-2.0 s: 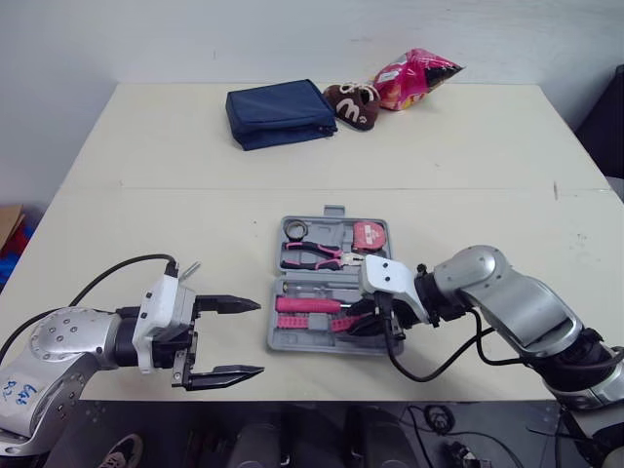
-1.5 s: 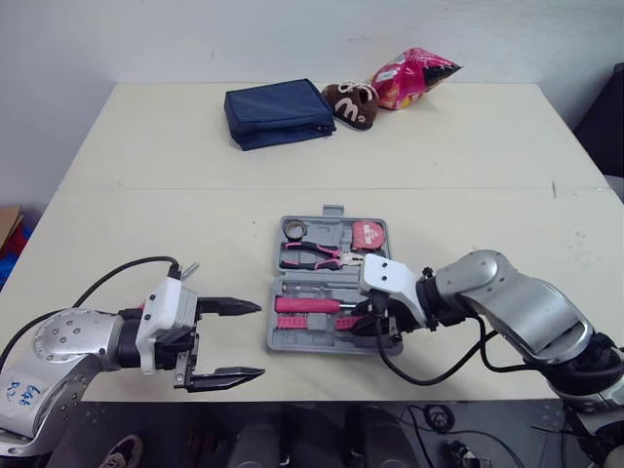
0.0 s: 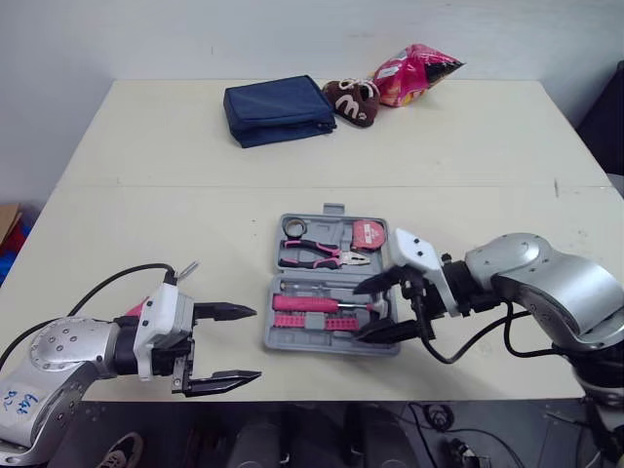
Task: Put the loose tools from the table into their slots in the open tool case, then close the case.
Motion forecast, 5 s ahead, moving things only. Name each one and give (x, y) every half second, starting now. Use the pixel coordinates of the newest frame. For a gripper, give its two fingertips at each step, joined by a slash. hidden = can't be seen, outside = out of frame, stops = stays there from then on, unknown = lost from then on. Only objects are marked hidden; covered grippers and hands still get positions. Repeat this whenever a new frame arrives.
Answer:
pink-handled screwdriver: (148, 306) (148, 306) (148, 306) (148, 306) (148, 306) (136, 314) (138, 313) (139, 312) (138, 312) (202, 270) (314, 318)
left gripper: (257, 313)/(262, 373) (253, 306)/(259, 366) (248, 299)/(255, 358) (244, 292)/(252, 350) (112, 268)/(140, 309) (19, 309)/(40, 342) (49, 308)/(81, 336) (108, 307)/(139, 333) (127, 316)/(144, 329) (189, 270)/(200, 287) (292, 306)/(294, 331)
right gripper: (353, 292)/(352, 338) (348, 301)/(348, 334) (343, 310)/(344, 329) (338, 319)/(339, 325) (434, 257)/(432, 291) (559, 257)/(534, 296) (509, 239)/(490, 286) (440, 249)/(434, 308) (428, 259)/(424, 320) (441, 258)/(436, 320) (449, 266)/(445, 325)

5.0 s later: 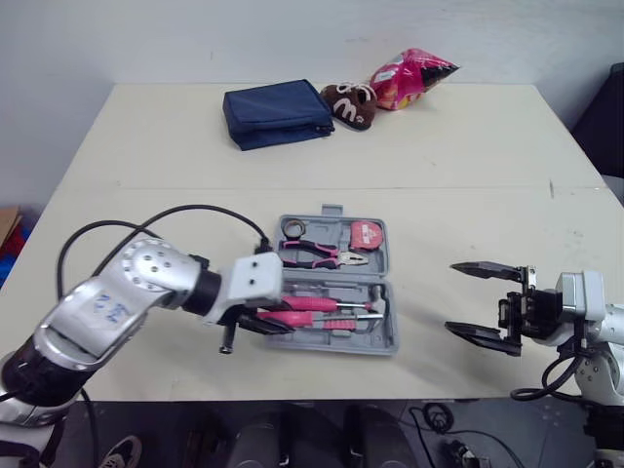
pink-handled screwdriver: (314, 318) (329, 335) (331, 332) (334, 327) (335, 326) (337, 327) (335, 330) (336, 332) (335, 332) stops
left gripper: (292, 306)/(294, 331) (306, 329)/(308, 344) (311, 325)/(313, 341) (321, 301)/(321, 336) (321, 307)/(317, 328) (327, 319)/(326, 326) (331, 326)/(330, 332) (322, 312)/(321, 318) (271, 275)/(271, 279) (266, 265)/(266, 269) (280, 272)/(280, 276)
right gripper: (449, 266)/(445, 325) (449, 276)/(445, 333) (449, 282)/(445, 341) (441, 280)/(436, 340) (435, 275)/(429, 335) (429, 276)/(423, 334) (431, 283)/(423, 340) (445, 279)/(432, 330) (428, 282)/(418, 307) (395, 276)/(395, 283) (382, 274)/(385, 279)

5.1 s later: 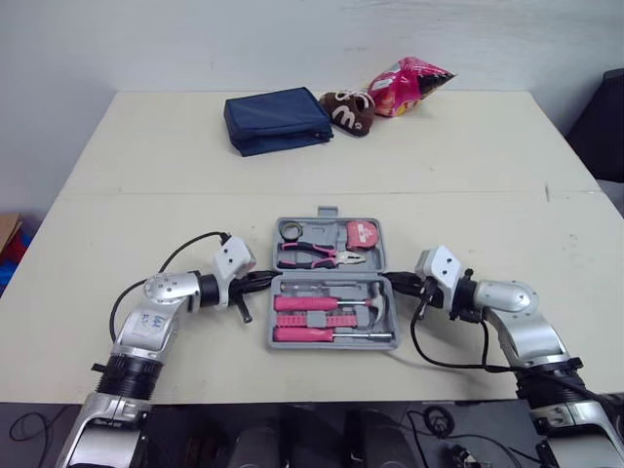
pink-handled claw hammer: (328, 304) (328, 304) (328, 304) (328, 302) (324, 301) (328, 288) (331, 282) hidden hidden hidden hidden
pink-handled screwdriver: (331, 335) (331, 336) (331, 336) (331, 334) (329, 333) (332, 319) (336, 311) hidden hidden hidden hidden
grey plastic tool case: (332, 283) (332, 284) (332, 284) (332, 281) (329, 280) (333, 261) (336, 258) (339, 270) (343, 284) (348, 284) (342, 271)
left gripper: (282, 273)/(282, 277) (245, 260)/(246, 264) (284, 239)/(284, 244) (288, 247)/(288, 252) (284, 246)/(284, 251) (282, 229)/(282, 233) (275, 233)/(277, 238) (261, 241)/(263, 247) (241, 242)/(242, 246) (273, 237)/(273, 240) (294, 255)/(294, 259)
right gripper: (381, 274)/(383, 279) (410, 264)/(408, 270) (382, 242)/(382, 246) (378, 252)/(378, 255) (373, 248)/(373, 252) (380, 234)/(380, 238) (390, 229)/(385, 234) (403, 260)/(396, 265) (414, 315)/(412, 321) (390, 324)/(390, 329) (385, 284)/(385, 287)

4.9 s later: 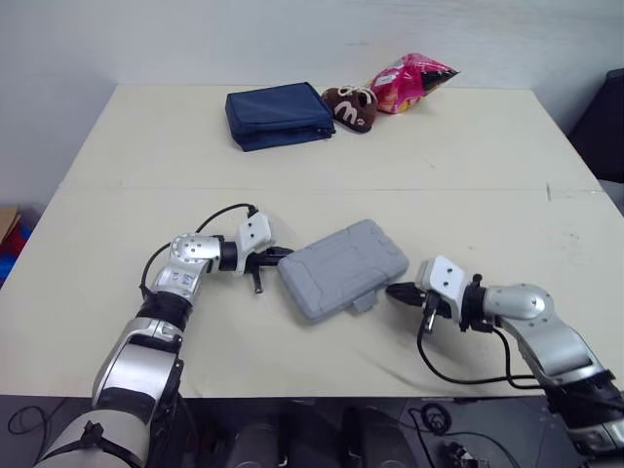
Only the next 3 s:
left gripper: (294, 251)/(294, 254) (294, 273)/(294, 277) (338, 236)/(338, 240) (361, 255)/(361, 259) (365, 256)/(365, 260) (366, 259)/(366, 263) (363, 261)/(363, 265)
right gripper: (386, 288)/(386, 292) (378, 267)/(378, 271) (399, 294)/(399, 298) (389, 289)/(389, 293) (382, 290)/(382, 294) (377, 290)/(377, 294) (375, 290)/(375, 293)

